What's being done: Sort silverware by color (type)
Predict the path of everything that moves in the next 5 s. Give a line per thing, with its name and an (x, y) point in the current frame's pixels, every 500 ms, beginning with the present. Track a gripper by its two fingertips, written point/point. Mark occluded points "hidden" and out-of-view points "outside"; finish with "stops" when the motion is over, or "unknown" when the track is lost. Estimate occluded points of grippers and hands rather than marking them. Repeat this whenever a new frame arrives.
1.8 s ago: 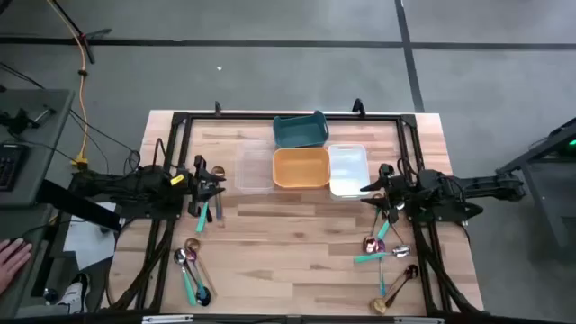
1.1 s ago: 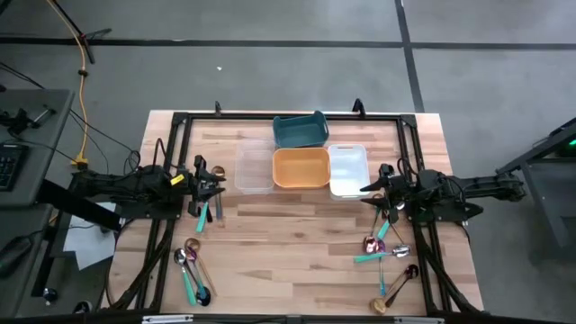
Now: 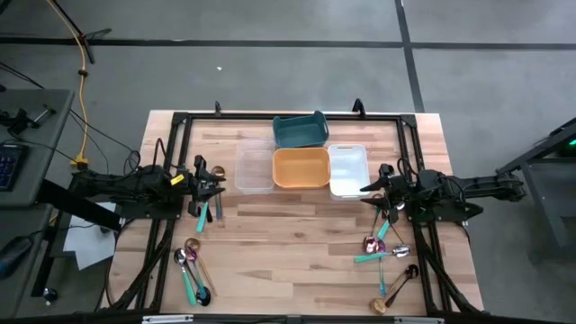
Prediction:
robot's right gripper: (361, 199)/(359, 191) (361, 199)/(359, 191) (361, 199)/(359, 191) (361, 199)/(359, 191) (361, 199)/(359, 191) (361, 199)/(359, 190) (383, 177)/(380, 168) (382, 174)/(378, 167) (358, 215)/(354, 208) (357, 252)/(358, 243) (368, 270)/(368, 262)

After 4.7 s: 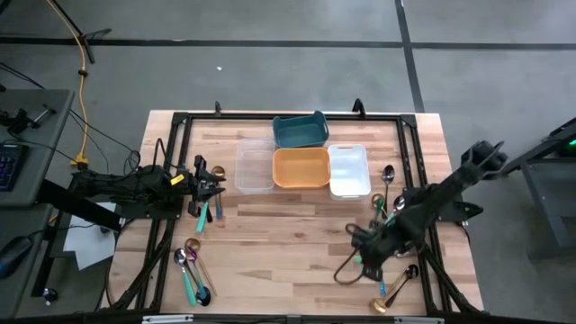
silver spoon with mint handle: (383, 255) hidden hidden hidden hidden (383, 258) (365, 250) (341, 235) (320, 224) (316, 214) (309, 198)
robot's left gripper: (226, 180)/(225, 189) (226, 180)/(225, 189) (226, 180)/(225, 189) (226, 180)/(225, 189) (226, 180)/(225, 189) (226, 180)/(225, 189) (226, 180)/(225, 189) (226, 180)/(225, 189) (226, 180)/(225, 189) (224, 177)/(223, 185) (253, 187)/(253, 196)
robot's right gripper: (363, 265)/(364, 256) (367, 267)/(368, 259) (360, 257)/(360, 248) (360, 257)/(360, 248) (360, 258)/(360, 249) (358, 254)/(358, 250) (337, 248)/(337, 244) (322, 233)/(322, 228) (315, 222)/(315, 217) (312, 212)/(312, 207) (305, 188)/(305, 184)

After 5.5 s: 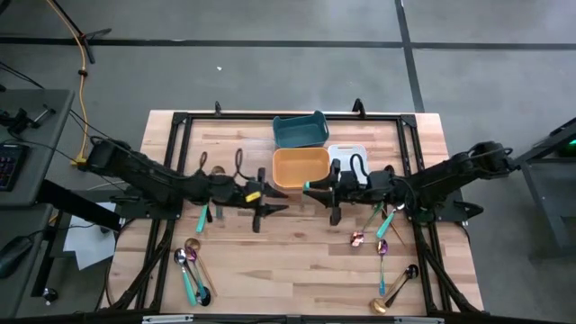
silver spoon with mint handle: (306, 195) (295, 200) (287, 199) (267, 185) (259, 178) (258, 176) stops
robot's left gripper: (290, 198)/(290, 207) (295, 198)/(295, 207) (295, 200)/(295, 203) (273, 183)/(274, 186) (258, 175)/(258, 178) (254, 149)/(256, 150) (260, 165)/(262, 166) (259, 165)/(263, 169) (254, 149)/(258, 155) (238, 169)/(241, 177) (230, 183)/(232, 190)
robot's right gripper: (304, 191)/(304, 187) (289, 197)/(289, 192) (288, 199)/(289, 191) (309, 196)/(312, 180) (328, 197)/(333, 182) (326, 186)/(333, 173) (329, 189)/(337, 177) stops

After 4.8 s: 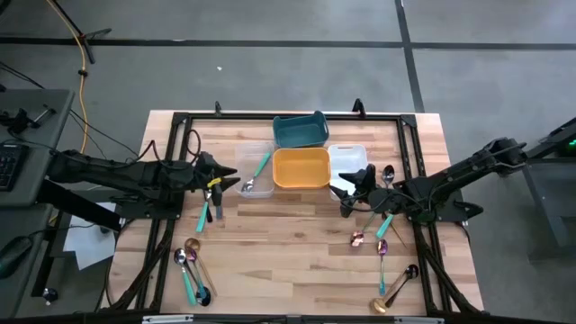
silver spoon with mint handle: (205, 207) (205, 207) (205, 207) (205, 207) (216, 195) (229, 185) (243, 182) (249, 174) (253, 170) stops
metal spoon with blue-grey handle: (216, 196) (216, 196) (216, 196) (216, 196) (220, 203) (224, 208) stops
robot's left gripper: (237, 171)/(240, 178) (209, 200)/(214, 205) (203, 204)/(209, 209) (203, 204)/(207, 208) (211, 200)/(212, 201) (234, 178)/(235, 180) (252, 183)/(252, 185) (253, 177)/(254, 180) (254, 166)/(256, 167) stops

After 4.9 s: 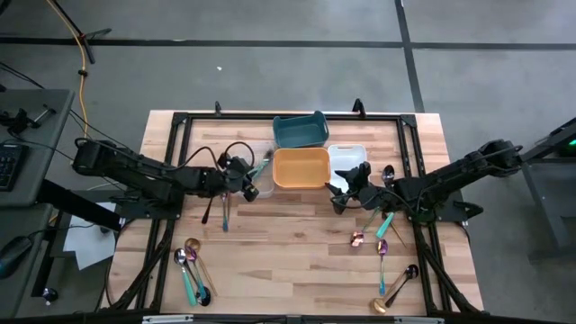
silver spoon with mint handle: (390, 219) (390, 219) (390, 219) (390, 219) hidden hidden hidden (390, 219) (387, 217) (383, 212) (374, 203)
robot's left gripper: (254, 168)/(256, 171) (260, 170)/(263, 175) (252, 188)/(252, 197) (247, 183)/(247, 191) stops
robot's right gripper: (325, 183)/(334, 172) (325, 183)/(334, 172) (324, 183)/(333, 172) (320, 186)/(327, 173) (335, 220)/(342, 210) (378, 221)/(393, 219) (381, 221)/(396, 220) (379, 223)/(393, 223) (385, 223)/(389, 223) (385, 223)/(389, 223) (388, 214)/(392, 213)

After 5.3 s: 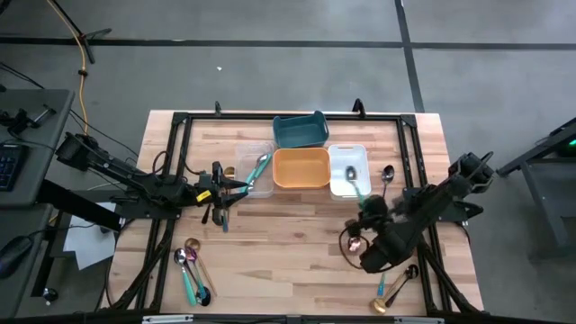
silver spoon with mint handle: (359, 193) (311, 195) (274, 189) (274, 191) (277, 194) (277, 195) (277, 196) (277, 197) (267, 193) (257, 188) (248, 184)
robot's left gripper: (247, 185)/(248, 193) (247, 186)/(248, 194) (248, 187)/(248, 196) (269, 191)/(269, 199) (278, 194)/(278, 202) (278, 195)/(278, 203) (284, 196)/(284, 205) (288, 199)/(288, 203) (281, 194)/(281, 197) (254, 180)/(255, 182) (254, 180)/(254, 183)
robot's right gripper: (358, 203)/(361, 201) (318, 202)/(320, 199) (280, 198)/(280, 194) (280, 200)/(281, 196) (279, 203)/(280, 199) (279, 203)/(280, 199) (279, 204)/(280, 200) (279, 205)/(280, 201) (283, 207)/(284, 196) (305, 193)/(310, 183) (318, 187)/(324, 178)

